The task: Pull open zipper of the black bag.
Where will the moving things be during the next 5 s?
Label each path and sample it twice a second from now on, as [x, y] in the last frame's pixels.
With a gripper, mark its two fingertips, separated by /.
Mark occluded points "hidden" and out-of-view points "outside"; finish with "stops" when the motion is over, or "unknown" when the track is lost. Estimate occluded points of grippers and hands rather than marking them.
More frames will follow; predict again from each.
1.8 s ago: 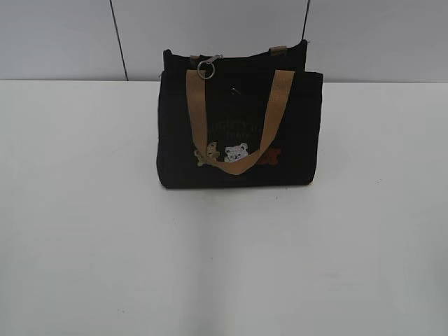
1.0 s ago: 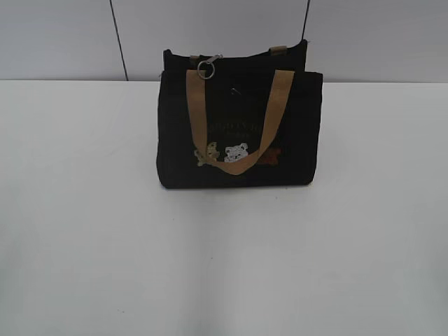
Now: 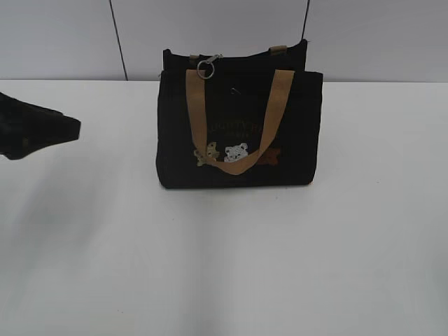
robot's left gripper: [52, 114]/[69, 122] [110, 120]/[125, 135] [153, 111]/[163, 124] [169, 128]/[174, 133] [172, 130]/[173, 131] stops
robot's right gripper: outside outside outside outside outside outside [370, 178]/[396, 158] [306, 97]/[325, 87] [206, 78]/[222, 65] [200, 93]/[219, 80] [198, 92]/[217, 82]

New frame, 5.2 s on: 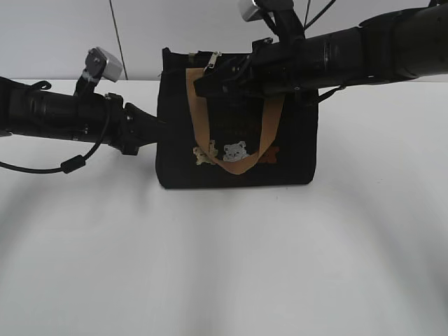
metal zipper pull with ring: [209, 66] [209, 68] [211, 66] [215, 64] [231, 54] [261, 49] [289, 45] [298, 49] [295, 62] [295, 66] [295, 66]
robot's left gripper: [172, 130]/[173, 131] [172, 130]/[173, 131] [172, 130]/[173, 131] [172, 130]/[173, 131] [172, 130]/[173, 131] [172, 132]/[173, 133] [172, 133]/[173, 134] [169, 133]/[172, 135] [147, 122]/[163, 130] [101, 131]/[122, 142] outside/[22, 170]
robot's right gripper: [197, 89]/[216, 79] [191, 92]/[209, 84] [190, 84]/[209, 76] [204, 80]/[208, 79] [228, 60]/[228, 60] [255, 54]/[255, 54] [302, 50]/[302, 50] [290, 58]/[300, 57] [289, 80]/[309, 72] [323, 132]/[346, 121] [386, 132]/[415, 112]

